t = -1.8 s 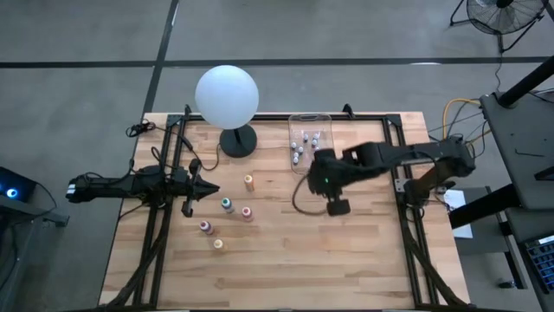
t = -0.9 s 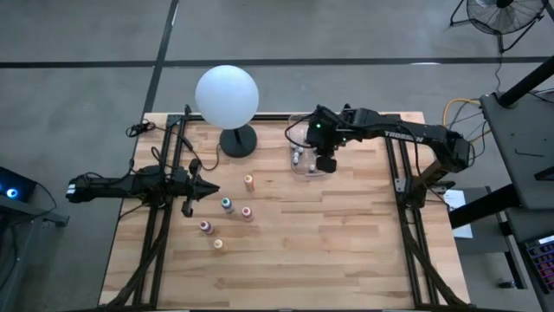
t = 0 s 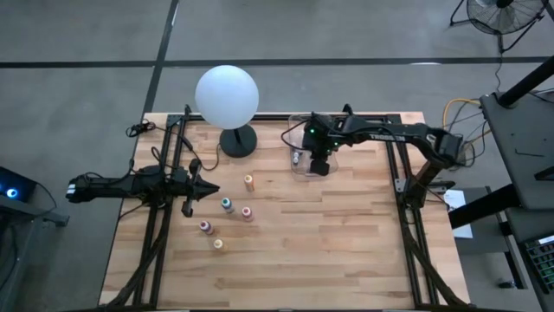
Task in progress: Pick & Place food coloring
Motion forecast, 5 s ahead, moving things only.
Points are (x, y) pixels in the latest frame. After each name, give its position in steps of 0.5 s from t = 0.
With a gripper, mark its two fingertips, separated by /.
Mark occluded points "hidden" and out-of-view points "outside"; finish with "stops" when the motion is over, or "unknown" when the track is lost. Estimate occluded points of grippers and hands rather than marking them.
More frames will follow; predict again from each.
robot's right gripper: (311, 157)/(312, 154) (309, 155)/(310, 152) (307, 150)/(307, 148) (306, 149)/(306, 147) (306, 145)/(306, 143) (305, 147)/(306, 141) (304, 144)/(305, 136) (297, 150)/(299, 139) (298, 164)/(298, 149) (302, 174)/(300, 159) (291, 177)/(291, 162)

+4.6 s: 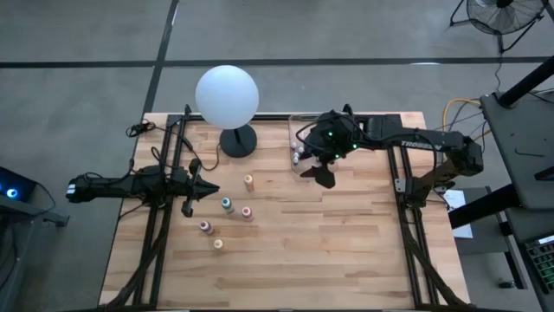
robot's left gripper: (219, 189)/(219, 189) (219, 189)/(219, 189) (219, 186)/(219, 186) (217, 183)/(216, 185) (220, 174)/(220, 183) (228, 176)/(229, 185) (235, 177)/(237, 186) (236, 175)/(238, 185) (243, 177)/(245, 186) (239, 175)/(242, 184) (225, 182)/(226, 192)
robot's right gripper: (301, 176)/(300, 161) (290, 176)/(290, 162) (288, 177)/(289, 164) (289, 178)/(290, 166) (289, 179)/(290, 167) (290, 181)/(289, 168) (280, 179)/(277, 166) (277, 175)/(273, 161) (277, 176)/(274, 162) (277, 178)/(274, 164) (278, 181)/(275, 167)

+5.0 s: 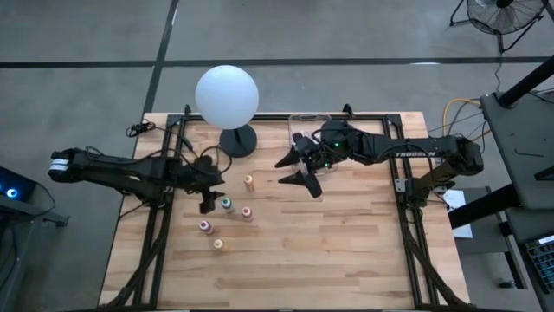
robot's left gripper: (225, 182)/(226, 192) (223, 183)/(224, 192) (223, 186)/(224, 195) (224, 191)/(224, 200) (225, 203)/(224, 213) (233, 202)/(232, 211) (236, 204)/(235, 213) (237, 204)/(237, 213) (235, 206)/(235, 215) (239, 206)/(240, 215) (240, 205)/(241, 214)
robot's right gripper: (278, 181)/(275, 167) (279, 183)/(276, 170) (280, 186)/(277, 173) (284, 194)/(280, 181) stops

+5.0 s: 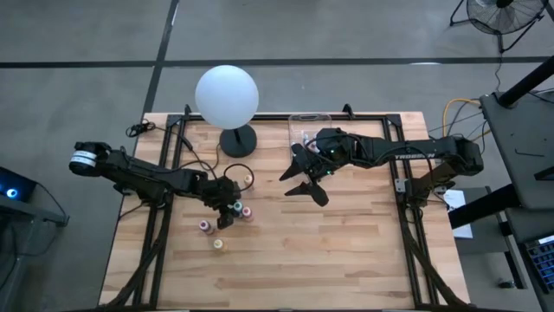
teal-capped food coloring bottle: (238, 209) (238, 206) (237, 202) (239, 189) (245, 176) (262, 173) (272, 173) (275, 172) (275, 172) (278, 170) (285, 163)
robot's left gripper: (240, 205)/(241, 214) (242, 206)/(242, 212) (239, 200)/(240, 206) (236, 183)/(237, 189) (242, 170)/(243, 176) (259, 166)/(260, 173) (268, 169)/(269, 175) (271, 166)/(273, 173) stops
robot's right gripper: (285, 194)/(280, 181) (285, 194)/(281, 181) (286, 195)/(282, 182) (281, 186)/(278, 172) (276, 174)/(275, 159) (273, 177)/(271, 162) (274, 177)/(272, 161) (274, 178)/(272, 162) (274, 176)/(272, 164) stops

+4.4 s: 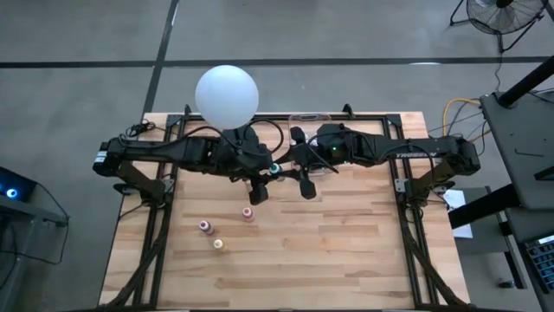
teal-capped food coloring bottle: (276, 172) (284, 165) (292, 158) (299, 151) (317, 138) (317, 139) (319, 136) (320, 130) (316, 126) (312, 123) (311, 125)
robot's left gripper: (273, 166)/(274, 172) (272, 165)/(274, 174) (267, 155)/(271, 170) (261, 156)/(265, 170) stops
robot's right gripper: (273, 174)/(272, 166) (273, 173)/(273, 166) (279, 170)/(278, 163) (295, 151)/(296, 144) (313, 135)/(316, 129) (313, 138)/(315, 133) (316, 136)/(319, 132) (320, 122)/(323, 119) (312, 119)/(316, 116) stops

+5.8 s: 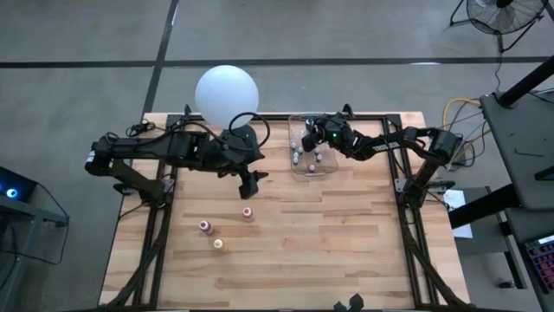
robot's left gripper: (261, 155)/(264, 170) (261, 155)/(264, 170) (261, 155)/(264, 170) (260, 152)/(264, 166) (261, 147)/(265, 162) (256, 154)/(259, 168) (241, 161)/(245, 172) (236, 170)/(241, 179) (232, 177)/(236, 186) (233, 179)/(237, 188) (237, 179)/(241, 188)
robot's right gripper: (307, 124)/(311, 121) (307, 128)/(312, 124) (306, 126)/(312, 121) (313, 106)/(319, 99) (322, 121)/(324, 113) (318, 141)/(319, 132) stops

